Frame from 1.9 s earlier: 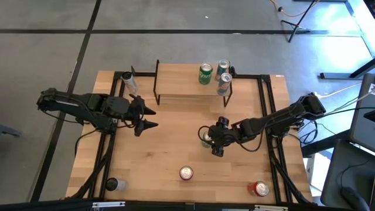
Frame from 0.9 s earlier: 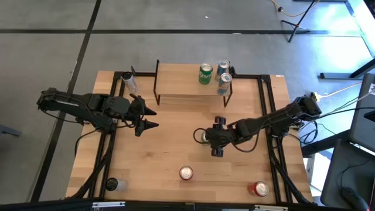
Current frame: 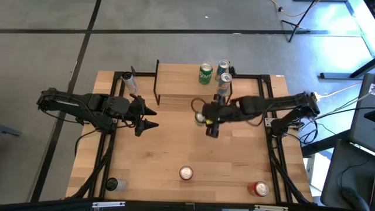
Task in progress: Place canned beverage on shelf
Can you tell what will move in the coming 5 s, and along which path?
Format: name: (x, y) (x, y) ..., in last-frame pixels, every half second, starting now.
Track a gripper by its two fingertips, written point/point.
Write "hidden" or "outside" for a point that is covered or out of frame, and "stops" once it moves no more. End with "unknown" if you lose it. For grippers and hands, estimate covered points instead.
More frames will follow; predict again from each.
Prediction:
green Sprite can: (201, 119) (203, 94) (205, 85) (204, 84) (202, 84) (201, 84) (201, 83) (202, 82) (203, 82) (203, 82) (200, 90)
robot's left gripper: (157, 114)/(159, 125) (158, 114)/(159, 124) (158, 114)/(159, 124) (158, 114)/(159, 124) (158, 114)/(159, 124) (158, 114)/(159, 124) (172, 103)/(175, 112) (186, 76)/(191, 85) (193, 71)/(198, 80) (195, 73)/(199, 82) (192, 71)/(196, 81)
robot's right gripper: (203, 120)/(205, 111) (205, 91)/(209, 83) (206, 85)/(209, 78) (207, 84)/(210, 77) (203, 83)/(206, 76) stops

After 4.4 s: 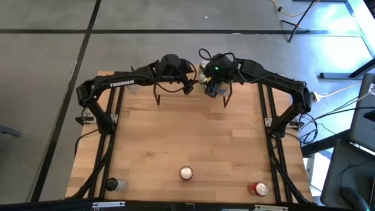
green Sprite can: (203, 81) (200, 87) (202, 100) (216, 135) (215, 156) (211, 163) (208, 158) (206, 138) (204, 105) (197, 99) (195, 101)
robot's left gripper: (195, 72)/(199, 81) (194, 71)/(198, 80) (186, 82)/(190, 91) (181, 95)/(184, 106) (178, 107)/(181, 118) (178, 112)/(181, 123) (179, 115)/(181, 127) (178, 114)/(181, 125) (177, 97)/(181, 108) (190, 94)/(192, 109) (191, 94)/(191, 109)
robot's right gripper: (204, 84)/(207, 77) (203, 86)/(206, 79) (203, 92)/(205, 84) (209, 128)/(209, 115) (224, 165)/(222, 153) (216, 166)/(215, 156) (216, 164)/(216, 153) (214, 155)/(214, 145) (206, 117)/(209, 105) (192, 113)/(193, 100) (188, 114)/(189, 101)

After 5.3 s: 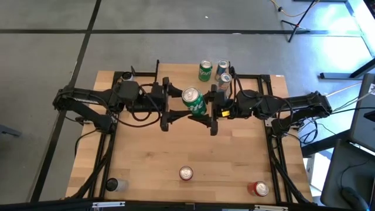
green Sprite can: (195, 101) (187, 103) (193, 95) (199, 86) (206, 81) stops
robot's left gripper: (191, 94)/(191, 110) (191, 92)/(193, 111) (192, 88)/(194, 101) (201, 78)/(204, 88) (208, 74)/(212, 83) (207, 77)/(212, 85) (207, 77)/(211, 86) (205, 75)/(211, 86) (189, 67)/(195, 79) (175, 111)/(175, 126) (167, 142)/(167, 157)
robot's right gripper: (188, 114)/(189, 101) (184, 116)/(185, 103) (193, 117)/(195, 99) (224, 114)/(224, 102) (221, 117)/(223, 106) (220, 116)/(223, 106) (220, 116)/(223, 106) (220, 116)/(222, 106) (220, 116)/(222, 106) (215, 120)/(217, 110) (201, 160)/(200, 148)

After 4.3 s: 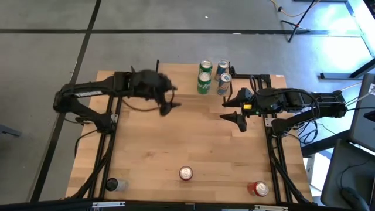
red cola can: (186, 173) (186, 173) (186, 173) (186, 173) (186, 173) (186, 173) (186, 173) (186, 174) (186, 175) (184, 171) (182, 163)
robot's left gripper: (178, 90)/(181, 104) (168, 130)/(169, 146) (156, 165)/(151, 182) (151, 171)/(147, 188) (152, 170)/(148, 187) stops
robot's right gripper: (220, 116)/(222, 106) (206, 143)/(206, 131) (190, 179)/(190, 166) (186, 180)/(187, 166) (184, 180)/(185, 167) (183, 180)/(184, 168) (181, 179)/(182, 166) (182, 183)/(183, 165) (184, 185)/(185, 169) (184, 183)/(186, 168) (183, 180)/(184, 168)

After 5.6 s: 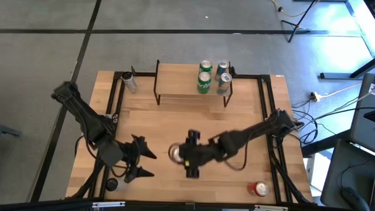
red cola can: (179, 154) (182, 103) (186, 71) stops
robot's left gripper: (157, 159)/(154, 175) (164, 137)/(162, 153) (170, 111)/(173, 125) (170, 102)/(175, 113) (170, 101)/(175, 113) (170, 101)/(175, 113) (169, 110)/(171, 124) (162, 123)/(162, 139) (162, 126)/(161, 142) stops
robot's right gripper: (179, 160)/(180, 148) (178, 107)/(180, 95) (187, 69)/(189, 59) (186, 73)/(187, 64) (186, 75)/(187, 63) (187, 71)/(188, 58) (195, 91)/(195, 78) (209, 150)/(210, 133) (241, 185)/(247, 169) (260, 191)/(271, 180) (259, 191)/(272, 182)

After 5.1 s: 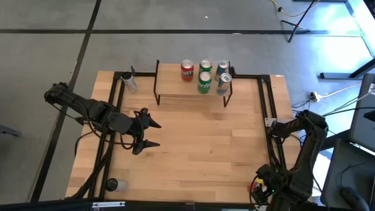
red cola can: (258, 189) (257, 189) (235, 182) hidden hidden hidden (201, 143) (201, 143) (201, 142) (204, 137) (189, 97)
robot's left gripper: (161, 128)/(160, 144) (161, 128)/(160, 144) (161, 130)/(160, 145) (163, 135)/(164, 151) (166, 137)/(167, 153) (168, 138)/(170, 153) (189, 136)/(192, 150) (202, 131)/(205, 144) (200, 134)/(204, 146) (204, 130)/(208, 139) (189, 92)/(193, 101)
robot's right gripper: (258, 191)/(271, 182) (253, 196)/(265, 187) (235, 187)/(243, 179) (205, 154)/(212, 146) (201, 147)/(208, 140) (199, 149)/(207, 138) (224, 152)/(228, 139) (245, 156)/(250, 143) (245, 157)/(251, 145) (240, 152)/(246, 140) (239, 153)/(245, 141)

